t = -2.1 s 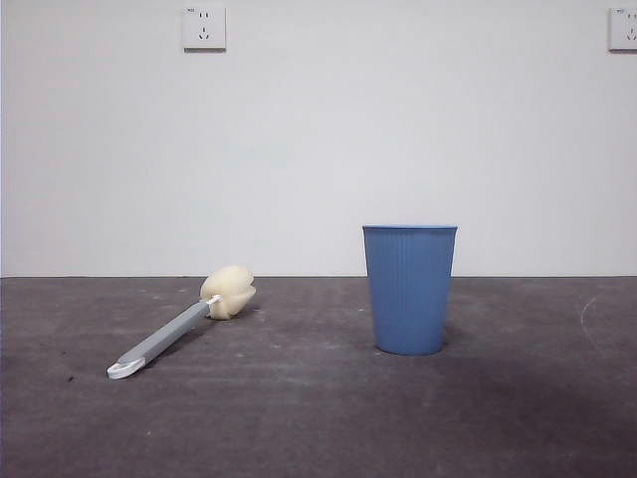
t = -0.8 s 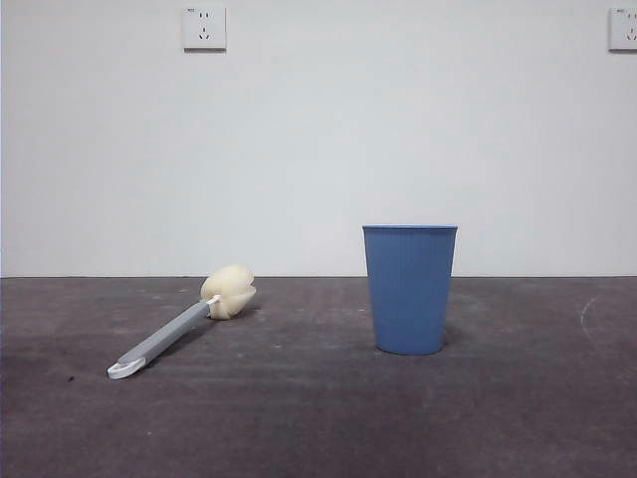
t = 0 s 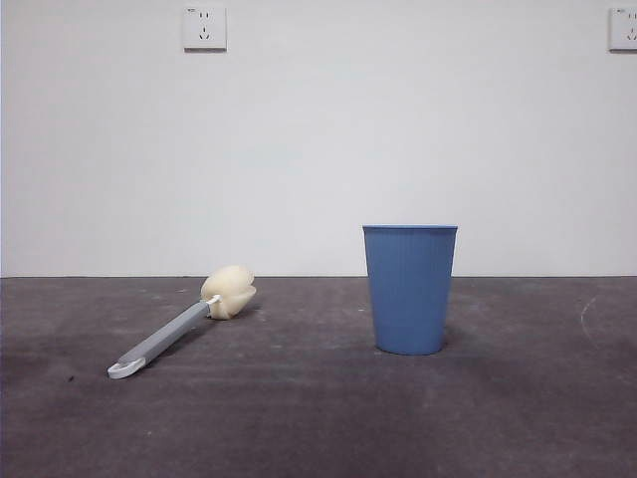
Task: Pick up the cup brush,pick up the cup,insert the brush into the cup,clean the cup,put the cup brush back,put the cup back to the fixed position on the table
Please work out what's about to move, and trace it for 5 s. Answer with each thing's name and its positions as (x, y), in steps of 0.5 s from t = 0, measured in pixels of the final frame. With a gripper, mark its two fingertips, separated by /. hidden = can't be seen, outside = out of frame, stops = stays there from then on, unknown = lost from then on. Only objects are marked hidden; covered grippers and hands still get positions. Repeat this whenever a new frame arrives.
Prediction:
cup brush with grey handle and cream sponge head: (188, 319) (188, 319) (188, 319) (188, 319) (195, 319) (206, 319) (207, 291) (168, 165) (140, 107) stops
left gripper: outside (38, 165)/(122, 133) (102, 303)/(194, 305) (107, 348)/(204, 358) (121, 355)/(193, 366) (138, 355)/(170, 363) (137, 321)/(165, 330) (87, 189)/(112, 194) (45, 130)/(67, 132) (35, 129)/(58, 130) (34, 130)/(57, 131)
right gripper: outside outside outside outside outside outside outside (483, 179)/(557, 244) (430, 251)/(505, 290) (378, 309)/(451, 323) (360, 313)/(424, 319)

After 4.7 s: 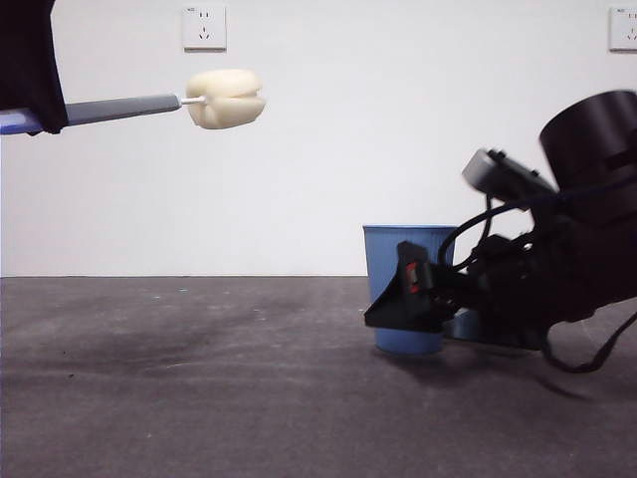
cup brush with grey handle and cream sponge head: (136, 107) (136, 107) (137, 126) (170, 153) (213, 179) (277, 198) (224, 180) (180, 163) (274, 213) (141, 147) (105, 31)
blue ribbed plastic cup: (409, 288) (402, 279) (418, 219) (459, 201) (487, 187) (447, 186) (443, 189) (445, 189) (435, 186) (439, 175) (418, 47)
left gripper: (35, 129)/(58, 130) (34, 130)/(57, 131) (3, 144)/(17, 149) (3, 167)/(15, 173) (26, 191)/(37, 198) (126, 209)/(135, 216) (42, 179)/(51, 184) outside (124, 237)/(131, 246) outside outside
right gripper: (366, 319)/(438, 327) (357, 310)/(417, 316) (382, 262)/(447, 254) (464, 257)/(500, 226) (529, 256)/(534, 205) (501, 259)/(477, 207) (499, 261)/(472, 209) (502, 262)/(473, 209) (494, 257)/(466, 206) (481, 251)/(486, 200) (377, 97)/(471, 85)

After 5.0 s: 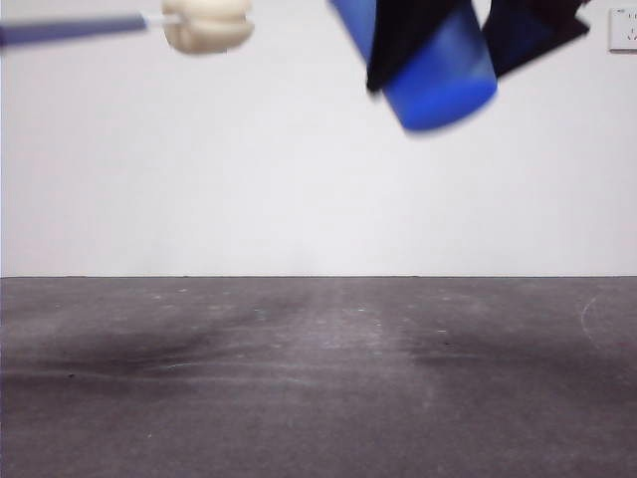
cup brush with grey handle and cream sponge head: (104, 26) (168, 221) (196, 312) (197, 322) stops
blue ribbed plastic cup: (417, 42) hidden hidden (508, 0) (433, 106) (406, 251) (415, 282) (412, 282) (413, 288) stops
left gripper: outside (125, 333)/(153, 342) (134, 346)/(161, 355) (125, 332)/(184, 334) (96, 158)/(169, 136) (13, 17)/(67, 25) (0, 0)/(49, 17) (0, 0)/(47, 17) (0, 0)/(47, 18) (0, 0)/(45, 19) (0, 6)/(40, 22)
right gripper: (372, 91)/(470, 80) outside outside outside (367, 187)/(453, 179) (370, 296)/(443, 288) (383, 324)/(449, 317) (376, 320)/(445, 315) (370, 342)/(453, 335) outside outside

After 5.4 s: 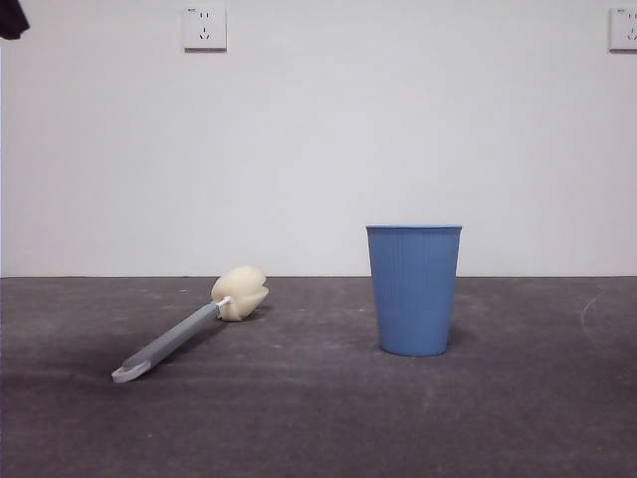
left gripper: (0, 48)/(16, 36) (0, 48)/(14, 37) (0, 25)/(30, 12) outside outside outside outside outside outside outside outside

